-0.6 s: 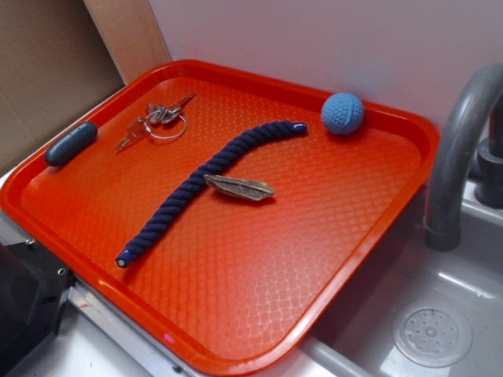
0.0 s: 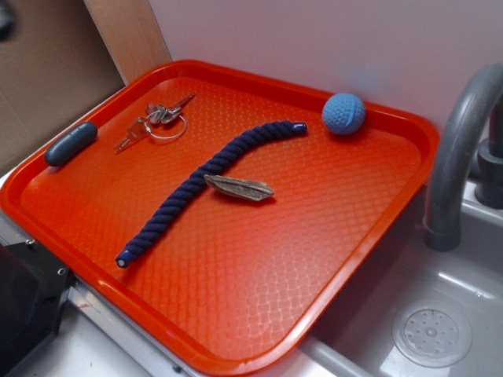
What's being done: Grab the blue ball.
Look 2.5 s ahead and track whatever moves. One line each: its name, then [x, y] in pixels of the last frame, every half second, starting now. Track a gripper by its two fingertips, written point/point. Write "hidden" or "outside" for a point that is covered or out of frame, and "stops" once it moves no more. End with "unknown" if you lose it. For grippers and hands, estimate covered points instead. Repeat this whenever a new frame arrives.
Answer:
blue dimpled ball: [343, 114] [343, 114] [344, 117] [336, 115] [245, 74] hidden
robot's right gripper: outside/[26, 37] [238, 91]/[278, 106] [330, 95]/[375, 121] [337, 121]/[369, 143] [246, 66]/[273, 80] outside

